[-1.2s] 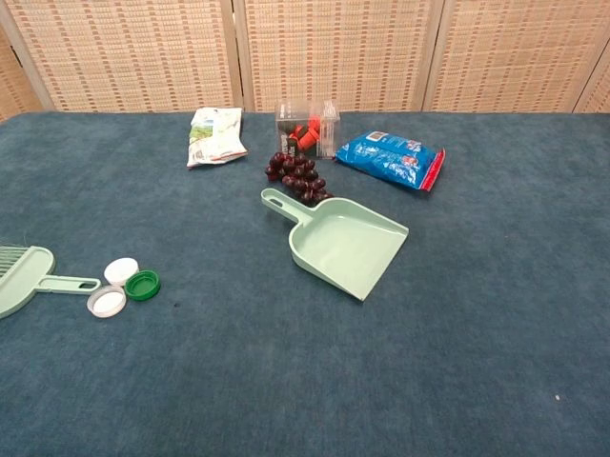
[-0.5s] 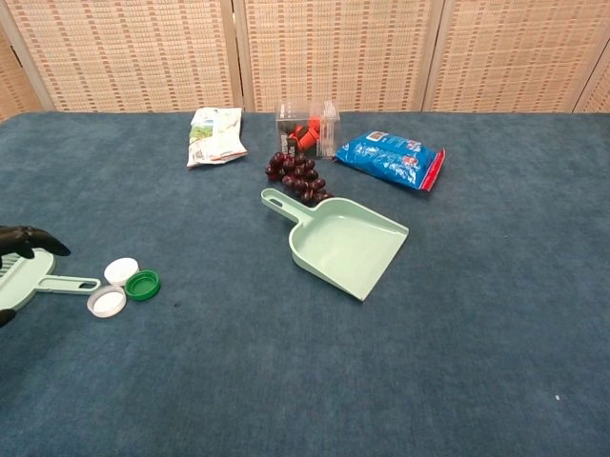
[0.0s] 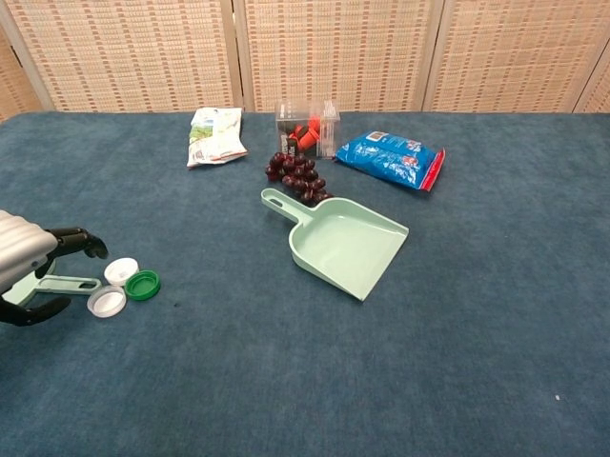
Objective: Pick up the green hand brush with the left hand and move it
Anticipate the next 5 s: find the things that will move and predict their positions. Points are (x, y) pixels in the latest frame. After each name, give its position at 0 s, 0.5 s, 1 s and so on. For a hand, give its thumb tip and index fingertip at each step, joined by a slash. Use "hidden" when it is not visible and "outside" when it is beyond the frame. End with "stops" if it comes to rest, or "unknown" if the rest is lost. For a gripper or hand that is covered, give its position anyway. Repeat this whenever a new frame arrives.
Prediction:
green hand brush: (19, 281) (19, 281) (17, 281) (19, 276) (38, 260) (68, 243) (84, 249) (111, 270) (191, 288) (199, 248) (175, 237)
white bottle cap: (121, 271) (121, 271) (121, 271) (121, 271) (121, 271) (121, 271) (123, 271) (137, 269) (155, 265) (162, 263) hidden
green bottle cap: (142, 285) (142, 285) (142, 285) (142, 285) (142, 285) (142, 285) (143, 285) (151, 287) (210, 293) (243, 296) (248, 296)
larger white bottle cap: (107, 301) (107, 301) (107, 301) (107, 301) (107, 301) (107, 301) (108, 302) (121, 307) (192, 323) (231, 332) (236, 333)
left robot hand: (69, 300)/(105, 256) (68, 297)/(96, 265) (63, 295)/(83, 273) (70, 281)/(82, 263) (75, 238)/(84, 219) (60, 188)/(69, 167) (77, 198)/(85, 177) (121, 226)/(130, 210) (217, 249)/(225, 234) (228, 210)/(235, 196) (207, 204)/(213, 189)

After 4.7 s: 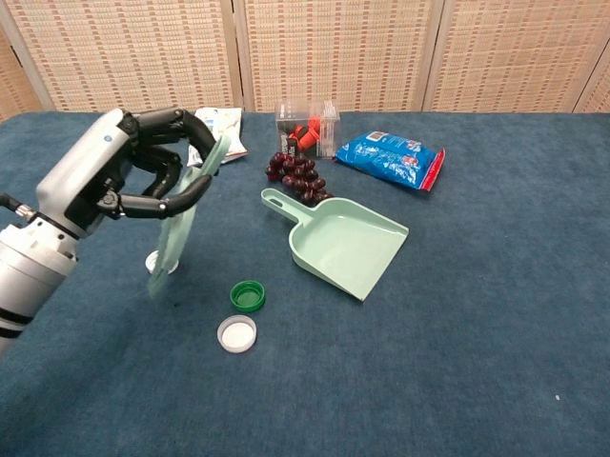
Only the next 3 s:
green hand brush: (182, 216) (171, 251) (224, 283) (203, 260) (115, 265) (92, 288) (92, 288)
white bottle cap: (162, 263) hidden hidden (244, 281) stops
green bottle cap: (248, 296) (248, 296) (257, 300) stops
left robot hand: (209, 178)/(215, 165) (206, 221)/(212, 205) (266, 257)/(273, 238) (252, 250)/(259, 230) (173, 268)/(186, 240) (136, 288)/(177, 206) (76, 237)/(116, 131)

